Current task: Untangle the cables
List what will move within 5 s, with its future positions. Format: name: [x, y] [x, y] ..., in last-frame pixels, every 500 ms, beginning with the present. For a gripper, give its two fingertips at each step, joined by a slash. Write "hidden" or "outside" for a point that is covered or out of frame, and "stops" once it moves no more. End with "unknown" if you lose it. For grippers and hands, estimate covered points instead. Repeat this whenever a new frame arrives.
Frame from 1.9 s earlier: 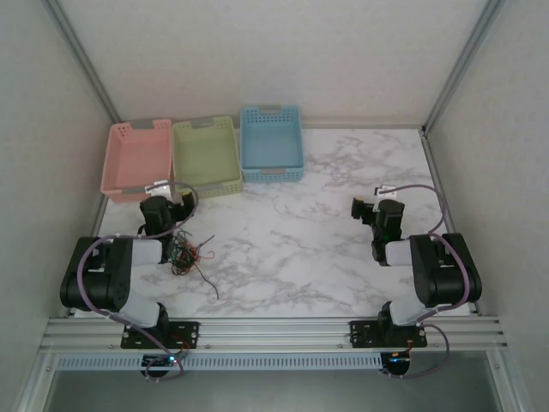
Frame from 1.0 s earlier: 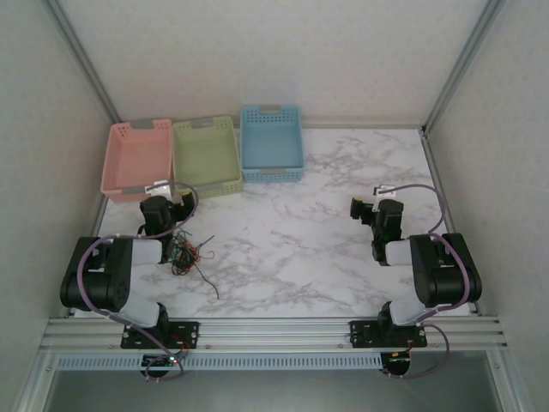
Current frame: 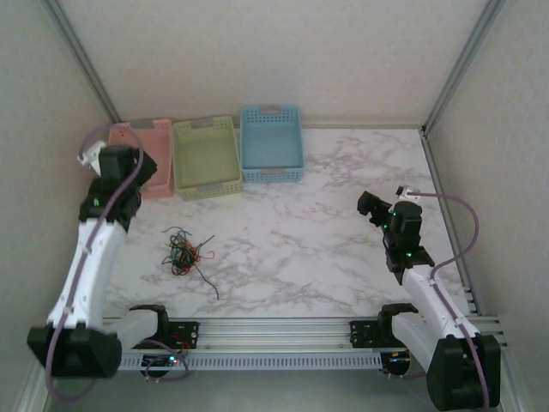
pink plastic basket: [138, 160] [138, 160] [138, 160] [138, 160] [148, 159] [158, 158] [171, 155] [190, 154] [203, 154] [211, 155] [212, 155]
green plastic basket: [207, 158] [207, 158] [207, 158] [207, 158] [215, 156] [224, 155] [236, 154] [255, 156] [268, 158] [275, 160] [276, 161]
blue plastic basket: [271, 143] [271, 143] [271, 143] [271, 143] [278, 145] [285, 146] [296, 146] [316, 148] [329, 149] [336, 149] [337, 149]
robot's left gripper: [112, 180]/[141, 156] [150, 147]/[176, 138] [164, 156]/[186, 150] [172, 159]/[188, 155] [182, 156]/[184, 155] [194, 155]/[196, 154] [208, 152]/[210, 152] [227, 152]/[229, 152] [244, 154]/[245, 154] [251, 158]/[253, 158] [240, 151]/[262, 151]
robot's right gripper: [368, 194]/[394, 206] [365, 205]/[389, 217] stops

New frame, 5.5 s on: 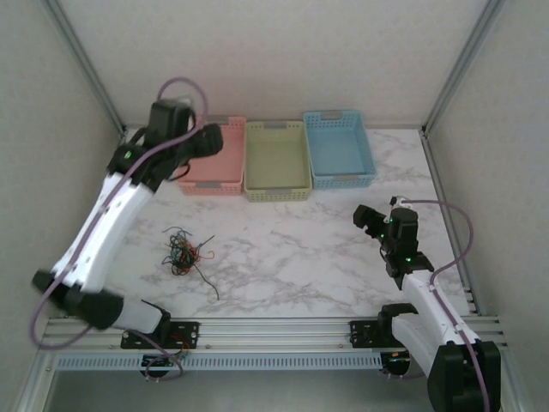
tangled cable bundle: [184, 254] [184, 254] [184, 254] [184, 254] [184, 254] [200, 255] [224, 245] [236, 239] stops
black cable: [195, 266] [195, 266] [195, 266] [195, 266] [195, 266] [222, 261] [252, 252] [267, 247] stops
orange cable: [190, 257] [190, 257] hidden hidden hidden [211, 264] [225, 253] [235, 246] [238, 247] stops
robot's left gripper: [190, 139]/[219, 135] [132, 223]/[163, 212] [118, 234]/[150, 221] [107, 240]/[139, 225] [105, 240]/[138, 225] [118, 236]/[150, 222] [180, 244]/[204, 235] [208, 248]/[231, 241] [230, 232]/[246, 232] [238, 235]/[248, 236] [242, 236]/[242, 236]
robot's right gripper: [361, 209]/[384, 219] [296, 215]/[313, 215] [194, 254]/[206, 241] [182, 264]/[191, 250] [178, 273]/[182, 267] [208, 253]/[208, 252] [263, 242]/[263, 242] [274, 237]/[274, 237] [277, 234]/[277, 234] stops

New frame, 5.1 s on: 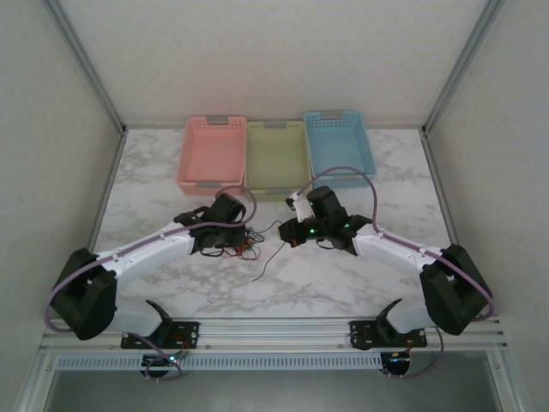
tangled cable bundle: [240, 241] [236, 241] [244, 239] [239, 235] [206, 249] [198, 252] stops
black cable: [270, 244] [282, 231] [299, 224] [318, 221] [320, 222] [326, 198] [334, 167] [342, 136] [337, 143] [332, 150] [339, 148]
orange cable: [240, 249] [232, 246] [236, 245] [228, 241] [191, 251] [183, 254] stops
robot's left gripper: [238, 236]/[238, 236] [212, 231]/[212, 231] [201, 233]/[202, 233] [189, 226]/[189, 226] [169, 217]/[169, 217] [178, 219]/[178, 219] [182, 220]/[183, 220] stops
robot's right gripper: [278, 232]/[278, 232] [303, 219]/[303, 219] [322, 212]/[322, 212] [351, 210]/[351, 210] [359, 212]/[359, 212] [359, 201]/[359, 201] [382, 155]/[382, 155] [374, 118]/[374, 118] [360, 125]/[360, 125] [348, 143]/[350, 143] [344, 147]/[360, 149]

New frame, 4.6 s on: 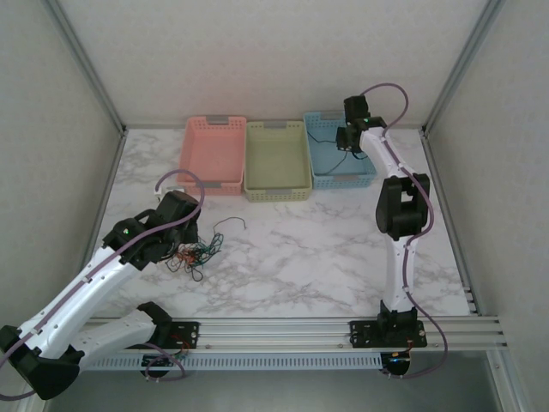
tangled cable bundle: [198, 252] [198, 252] [209, 256] [215, 257] [218, 251] [228, 249] [239, 247] [243, 246] [246, 245] [250, 243] [257, 238]
black cable: [331, 151] [341, 148] stops
orange cable: [184, 254] [185, 254] [203, 256] [210, 253] [216, 245] [226, 242] [235, 238] [243, 235] [251, 232] [261, 226] [266, 220]
robot's left gripper: [183, 221]/[183, 221] [184, 221]/[184, 221] [199, 218]/[199, 218] [204, 218]/[204, 218] [212, 215]/[212, 215] [226, 203]/[226, 204] [233, 197]/[233, 197] [236, 199]/[236, 199] [229, 194]/[238, 195] [186, 196]/[217, 196] [204, 229]/[231, 228]
robot's right gripper: [347, 145]/[352, 145] [346, 146]/[362, 148] [326, 162]/[339, 163] [304, 197]/[316, 195] [291, 211]/[301, 206] [266, 230]/[273, 223] [236, 233]/[243, 222] [231, 226]/[235, 219] [237, 213]/[237, 213] [257, 195]/[257, 195] [262, 169]/[262, 168]

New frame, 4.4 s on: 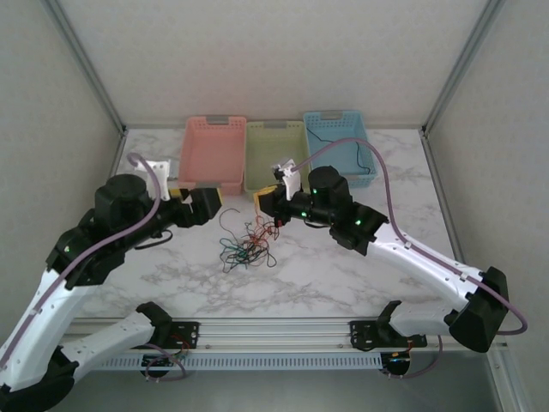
tangled cable bundle: [249, 244] [256, 239] [263, 235] [266, 229] [272, 224] [269, 224] [268, 227] [253, 228] [238, 227] [226, 225] [213, 218]
orange cable: [260, 227] [265, 221] [270, 214] [272, 206] [274, 195] [272, 190] [271, 184] [336, 156] [410, 130] [425, 122] [350, 134]
robot's left gripper: [189, 191]/[220, 191] [201, 228]/[228, 227] [220, 233]/[243, 232] [243, 233]/[264, 242] [251, 231]/[270, 242] [260, 232]/[271, 239] [262, 236]/[264, 237] [250, 234]/[252, 235] [233, 234]/[235, 235] [218, 232]/[220, 233] [210, 222]/[212, 223]
robot's right gripper: [255, 197]/[255, 197] [261, 179]/[261, 179] [268, 145]/[269, 145] [264, 150]/[264, 150] [264, 148]/[264, 148] [263, 149]/[263, 149] [270, 143]/[270, 143] [364, 93]/[364, 93] [458, 74]/[459, 74] [464, 83]/[465, 83] [368, 103]/[369, 103]

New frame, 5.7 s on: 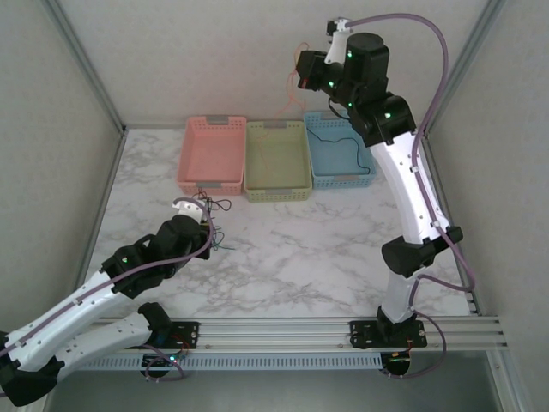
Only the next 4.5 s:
tangled cable bundle: [210, 220] [208, 221] [208, 221] [208, 221] [209, 221] [210, 222] [213, 222] [223, 220] [228, 219] [228, 219]
orange cable: [287, 96] [289, 106] [281, 115] [274, 124] [270, 136] [273, 153] [275, 167] stops
robot's left gripper: [204, 224]/[206, 225] [201, 227]/[203, 227] [201, 227]/[203, 227] [200, 227]/[202, 227] [200, 227]/[202, 227] [200, 227]/[202, 228] [205, 230]/[207, 230] [218, 228]/[219, 229] [226, 227]/[227, 228] [224, 229]/[225, 230]
robot's right gripper: [301, 57]/[301, 57] [281, 76]/[281, 76] [277, 77]/[277, 77] [279, 56]/[279, 56] [273, 94]/[273, 94] [275, 138]/[284, 139] [275, 143]/[288, 143] [284, 178]/[296, 171] [254, 219]/[261, 213] [249, 219]/[250, 219]

